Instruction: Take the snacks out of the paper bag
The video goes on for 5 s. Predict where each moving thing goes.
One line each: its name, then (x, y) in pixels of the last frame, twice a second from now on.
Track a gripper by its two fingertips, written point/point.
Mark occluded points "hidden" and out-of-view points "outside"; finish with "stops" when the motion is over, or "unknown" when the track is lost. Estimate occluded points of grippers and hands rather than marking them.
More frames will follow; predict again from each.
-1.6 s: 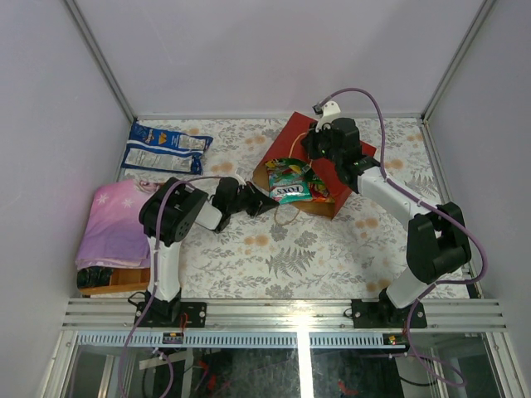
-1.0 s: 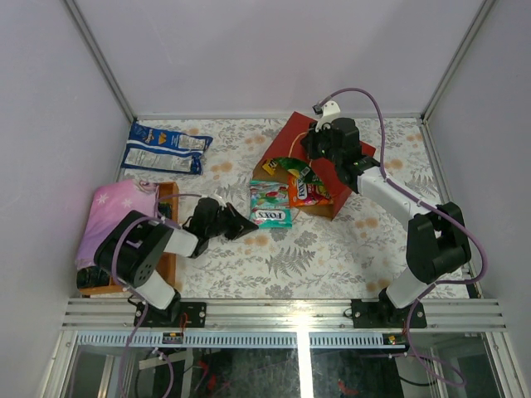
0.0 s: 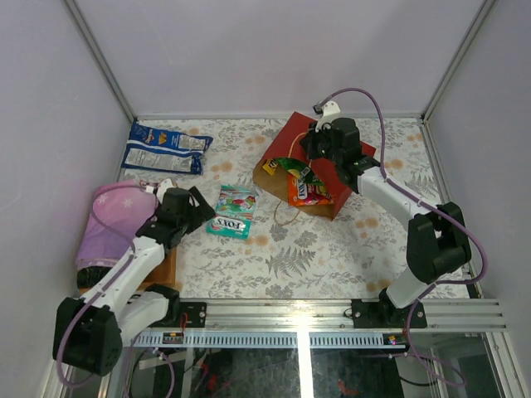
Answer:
teal Fox's candy packet: (232, 211) (232, 211) (232, 211) (230, 200) (227, 180) (223, 160) (222, 154) stops
robot's left gripper: (194, 224)/(216, 211) (221, 217)/(246, 214) (224, 215)/(248, 214) (215, 204)/(238, 199) (215, 177)/(236, 171) (212, 161)/(235, 154) (201, 143)/(201, 143) (199, 154)/(199, 154) (195, 138)/(195, 137) (201, 129)/(202, 129) (214, 127)/(215, 126)

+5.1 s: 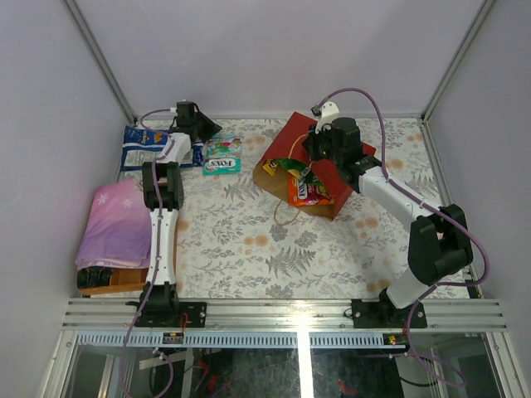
robot's left gripper: (217, 127)/(218, 126) (190, 95)/(190, 95) (192, 142)/(192, 142) (175, 131)/(177, 130) (181, 135)/(182, 134) (185, 149)/(185, 149) (188, 158)/(189, 158) stops
robot's right gripper: (304, 143)/(304, 143) (304, 144)/(304, 144) (287, 147)/(309, 139) (260, 133)/(288, 118) (204, 135)/(210, 129) (202, 164)/(202, 164) (201, 162)/(201, 162) (197, 172)/(198, 172) (201, 175)/(211, 176) (197, 171)/(206, 174) (196, 173)/(199, 175)

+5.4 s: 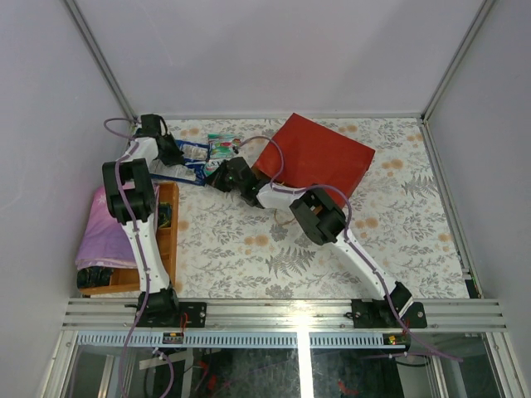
robot's left gripper: (185, 161)/(185, 161) (172, 159)/(172, 159) (168, 149)/(176, 143) (136, 144)/(158, 129) (152, 177)/(175, 167) (150, 176)/(174, 169) (153, 166)/(177, 161) (157, 158)/(180, 155) (147, 163)/(172, 165) (181, 145)/(205, 145) (191, 157)/(212, 152)
robot's right gripper: (205, 180)/(205, 180) (199, 179)/(210, 183) (201, 169)/(218, 170) (275, 134)/(295, 134) (291, 138)/(314, 141) (287, 142)/(310, 145) (287, 143)/(310, 145) (287, 143)/(310, 145) (285, 141)/(308, 143) (287, 141)/(310, 141) (292, 138)/(315, 139)

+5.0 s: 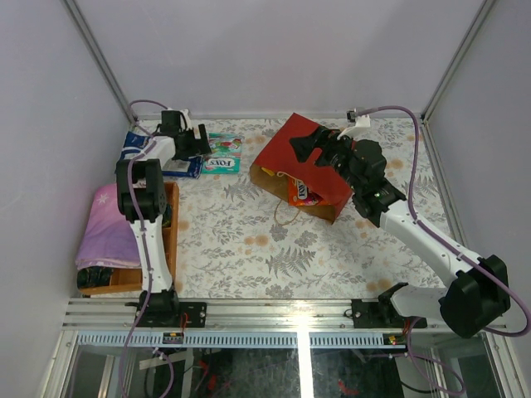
orange Fox's candy packet: (309, 187) (309, 187) (309, 187) (309, 187) (309, 187) (309, 187) (309, 187) (306, 188) (303, 188) (296, 188) (291, 188)
robot's left gripper: (190, 156)/(212, 151) (194, 148)/(213, 142) (216, 132)/(239, 133) (232, 165)/(253, 166) (243, 192)/(264, 197) (253, 199)/(272, 199) (264, 184)/(277, 178) (265, 178)/(272, 173) (260, 175)/(267, 169) (262, 166)/(269, 161) (267, 159)/(267, 159)
robot's right gripper: (292, 138)/(315, 139) (293, 138)/(316, 138) (292, 139)/(315, 139) (284, 164)/(302, 156) (281, 184)/(297, 173) (286, 184)/(291, 181) (286, 171)/(286, 171) (284, 168)/(284, 168) (283, 168)/(283, 168) (282, 167)/(282, 167) (284, 164)/(284, 164)

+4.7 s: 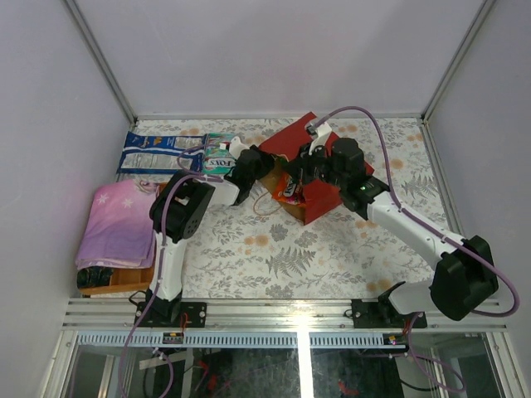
red paper bag: (313, 168) (313, 170) (314, 170) (314, 171) (315, 171) (316, 172) (315, 172) (314, 174) (316, 172) (325, 165) (339, 159)
yellow M&M's packet: (277, 159) (279, 157) hidden hidden hidden hidden hidden (275, 158) (259, 163) (241, 155) (232, 128)
orange Fox's candy packet: (294, 188) (290, 188) (290, 188) (290, 188) (288, 187) (287, 184) (285, 184) (283, 189) (285, 186) (295, 181) (311, 179)
green snack packet: hidden (291, 164) hidden hidden hidden hidden hidden (290, 163) (292, 163) (302, 159) (315, 156)
robot's left gripper: (264, 163)/(270, 159) (269, 156)/(269, 156) (264, 169)/(264, 169) (262, 177)/(271, 171) (269, 164)/(281, 155) (268, 159)/(278, 150) (279, 145)/(279, 145) (265, 152)/(265, 152) (250, 162)/(250, 162) (239, 154)/(239, 154) (226, 120)/(226, 120)
robot's right gripper: (282, 167)/(282, 167) (284, 163)/(284, 163) (285, 162)/(285, 162) (283, 160)/(283, 160) (280, 159)/(280, 159) (279, 159)/(279, 159) (270, 164)/(270, 164) (302, 141)/(302, 141) (309, 136)/(309, 136) (341, 122)/(341, 122) (347, 126)/(347, 126)

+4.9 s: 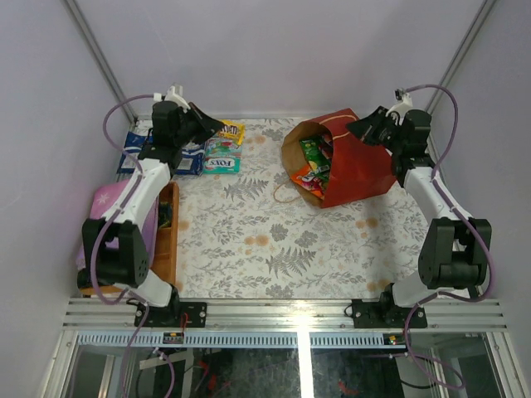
yellow M&M's packet: (231, 131) (239, 111) (216, 123) (208, 123) (207, 123) (207, 123) (207, 123) (207, 123) (201, 120) (194, 117) (197, 124)
robot's left gripper: (225, 125)/(225, 125) (228, 103)/(228, 103) (202, 124)/(202, 124) (189, 125)/(194, 120) (163, 108)/(183, 95) (189, 123)/(210, 117) (179, 127)/(191, 118) (190, 125)/(193, 122) (191, 119)/(191, 119) (178, 99)/(178, 99) (181, 124)/(181, 124)
robot's right gripper: (347, 125)/(347, 125) (346, 126)/(346, 126) (342, 127)/(342, 127) (338, 130)/(338, 130) (333, 128)/(333, 128) (330, 129)/(330, 129) (326, 131)/(326, 131) (325, 134)/(325, 134) stops

